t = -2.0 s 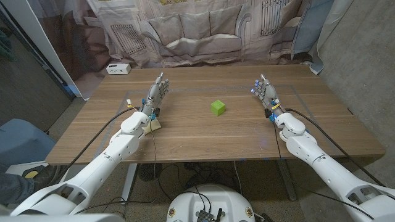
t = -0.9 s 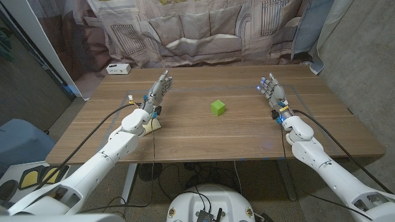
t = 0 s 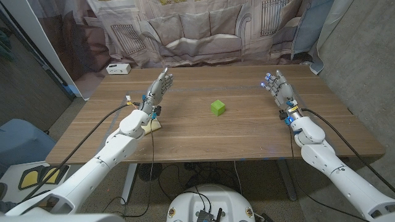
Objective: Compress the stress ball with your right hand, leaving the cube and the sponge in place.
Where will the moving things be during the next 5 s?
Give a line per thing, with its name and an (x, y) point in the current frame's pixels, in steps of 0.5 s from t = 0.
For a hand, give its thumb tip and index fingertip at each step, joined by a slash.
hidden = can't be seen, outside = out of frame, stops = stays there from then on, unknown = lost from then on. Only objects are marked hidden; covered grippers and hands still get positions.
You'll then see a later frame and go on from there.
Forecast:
left robot hand: (167, 68)/(172, 75) (167, 67)/(172, 75) (169, 67)/(174, 75) (170, 68)/(175, 75) (171, 67)/(177, 75) (173, 68)/(179, 75) (175, 67)/(180, 74) (177, 67)/(181, 74) (178, 66)/(182, 73) (177, 64)/(181, 71) (177, 63)/(180, 70)
right robot hand: (278, 70)/(268, 74) (281, 72)/(270, 75) (286, 74)/(275, 76) (292, 76)/(280, 79) (299, 80)/(286, 81) (305, 83)/(293, 84) (311, 86)/(298, 87) (317, 89)/(303, 90) (323, 93)/(308, 93) (327, 97)/(312, 97) (331, 101)/(317, 101)

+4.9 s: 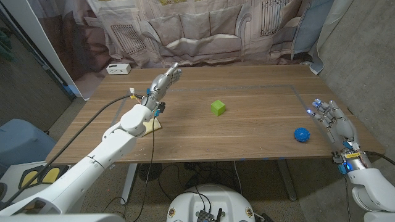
right robot hand: (331, 101)/(316, 101) (333, 104)/(321, 104) (334, 107)/(325, 106) (331, 110)/(329, 107) (327, 112)/(330, 107) (324, 112)/(330, 105) (319, 113)/(328, 104) (314, 114)/(326, 102) (310, 114)/(324, 101) (307, 116)/(321, 102) (306, 118)/(319, 102)

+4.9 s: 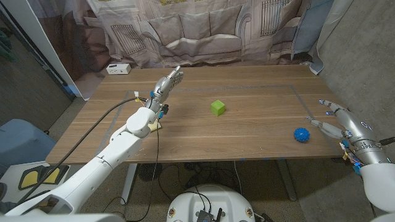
right robot hand: (307, 118)/(320, 101) (305, 121)/(317, 104) (303, 123)/(314, 106) (299, 127)/(309, 109) (297, 129)/(307, 111) (296, 132)/(305, 114) (296, 134)/(304, 118) (295, 136)/(303, 120) (295, 137)/(302, 121) (295, 139)/(301, 122) (294, 139)/(299, 123)

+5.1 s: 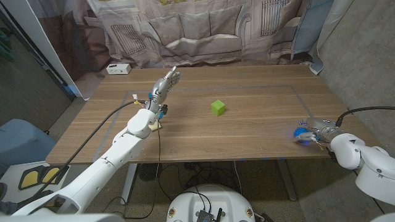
blue spiky stress ball: (301, 134) (301, 134) (301, 134) (301, 134) (302, 132) (303, 129) (303, 124) (303, 117) (305, 110) (305, 103) (305, 100)
left robot hand: (175, 67)/(179, 73) (174, 67)/(178, 74) (173, 68)/(178, 74) (173, 69)/(177, 75) (172, 69)/(177, 76) (172, 70)/(176, 76) (171, 69)/(176, 75) (171, 69)/(175, 75) (170, 69)/(175, 75) (168, 68)/(173, 73) (166, 67)/(172, 73)
right robot hand: (294, 139)/(299, 123) (295, 140)/(299, 124) (296, 141)/(300, 125) (296, 141)/(299, 126) (297, 139)/(299, 125) (298, 136)/(300, 122) (298, 130)/(300, 116) (298, 123)/(300, 109) (299, 116)/(302, 101) (299, 109)/(304, 93) (299, 105)/(304, 89)

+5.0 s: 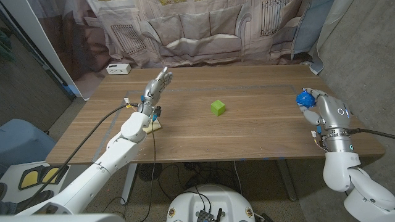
left robot hand: (166, 67)/(172, 73) (167, 67)/(172, 73) (167, 67)/(172, 73) (168, 67)/(173, 73) (169, 65)/(174, 72) (170, 64)/(175, 70) (171, 62)/(176, 68) stops

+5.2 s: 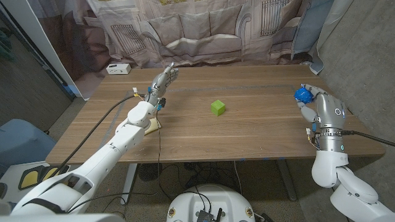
blue spiky stress ball: (304, 95) (303, 97) (303, 98) (303, 99) (304, 98) (305, 98) (307, 98) (308, 99) (310, 100) (312, 103) (311, 109)
right robot hand: (298, 102)/(302, 85) (298, 103)/(300, 87) (298, 105)/(299, 89) (299, 105)/(299, 90) (300, 104)/(300, 90) (300, 103)/(303, 89) (299, 102)/(305, 88) (299, 103)/(307, 89) (300, 104)/(309, 89) (302, 108)/(310, 93) (302, 114)/(309, 99)

